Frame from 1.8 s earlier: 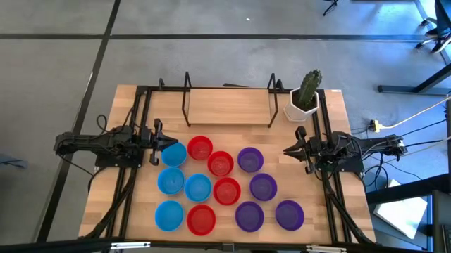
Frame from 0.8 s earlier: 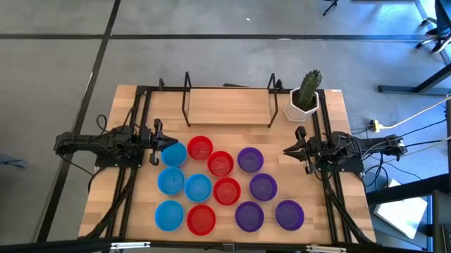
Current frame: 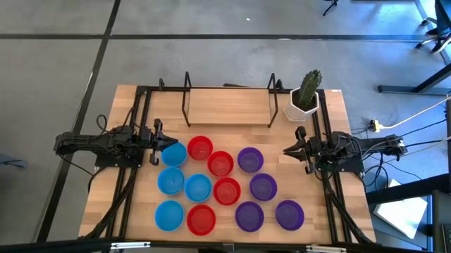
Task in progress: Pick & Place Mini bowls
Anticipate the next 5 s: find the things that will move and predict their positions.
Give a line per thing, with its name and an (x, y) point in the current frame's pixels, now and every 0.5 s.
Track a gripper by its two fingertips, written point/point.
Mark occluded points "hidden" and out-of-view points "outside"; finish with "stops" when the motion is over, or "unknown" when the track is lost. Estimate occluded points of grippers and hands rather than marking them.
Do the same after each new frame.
robot's left gripper: (178, 141)/(178, 141) (178, 141)/(178, 141) (178, 141)/(178, 141) (178, 141)/(178, 141) (178, 141)/(178, 141) (178, 141)/(178, 141) (178, 141)/(178, 141) (177, 138)/(177, 138) (176, 144)/(176, 144) (178, 136)/(178, 136) (174, 128)/(174, 128)

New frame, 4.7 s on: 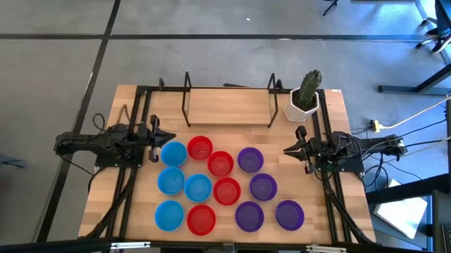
blue mini bowl: (173, 154) (173, 154) (173, 154) (173, 154) (173, 154) (173, 154) (173, 154) (173, 153) (175, 153) (179, 153) (184, 153)
robot's left gripper: (175, 135)/(175, 135) (184, 131)/(184, 131) (177, 133)/(178, 135) (170, 138)/(173, 147) (169, 139)/(173, 148) (170, 140)/(174, 149) (170, 140)/(174, 149) (171, 141)/(174, 150) (172, 141)/(173, 142) (175, 135)/(175, 135) (186, 140)/(186, 140)

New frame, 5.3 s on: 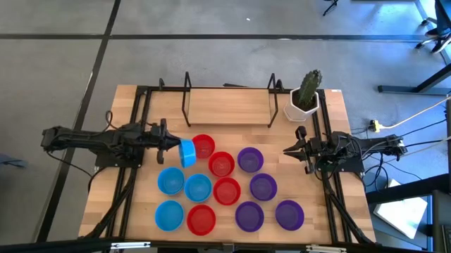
blue mini bowl: (187, 153) (200, 126) (214, 99) (214, 94) (209, 98) (207, 103) stops
robot's left gripper: (184, 140)/(184, 140) (191, 112)/(191, 112) (214, 81)/(214, 81) (206, 85)/(206, 85) (208, 92)/(208, 92) (207, 95)/(207, 95) (207, 92)/(207, 92) (207, 92)/(207, 92) (204, 93)/(205, 95) (203, 84)/(206, 92) (188, 75)/(190, 82)

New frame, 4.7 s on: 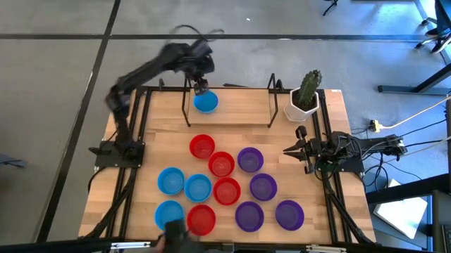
robot's left gripper: (201, 76)/(204, 85) (184, 104)/(184, 107) (172, 132)/(172, 132) (176, 141)/(176, 141) (172, 137)/(172, 137) (170, 135)/(170, 135) (166, 132)/(166, 132) (169, 133)/(169, 134) stops
robot's right gripper: (284, 153)/(284, 151) (284, 153)/(284, 151) (284, 153)/(284, 151) (284, 153)/(284, 151) (284, 153)/(284, 151) (285, 153)/(284, 151) (286, 151)/(286, 149) (287, 150)/(287, 148) (287, 148)/(287, 148) (285, 144)/(285, 144) (270, 136)/(270, 136)

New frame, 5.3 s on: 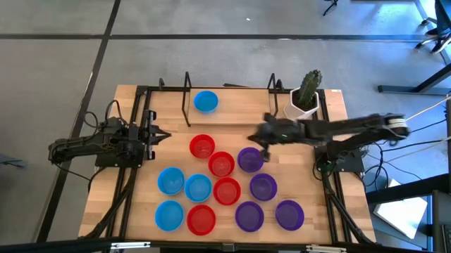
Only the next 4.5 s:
red mini bowl: (221, 164) (221, 164) (221, 164) (221, 164) (222, 162) (222, 160) (223, 158) (249, 153) (275, 148) (275, 152)
robot's right gripper: (246, 136)/(246, 136) (225, 149)/(225, 145) (222, 154)/(221, 145) (221, 158)/(221, 148) (221, 153)/(221, 152) (217, 147)/(217, 147) (216, 145)/(216, 145) (247, 126)/(247, 126) (285, 125)/(285, 125) (282, 135)/(282, 135)

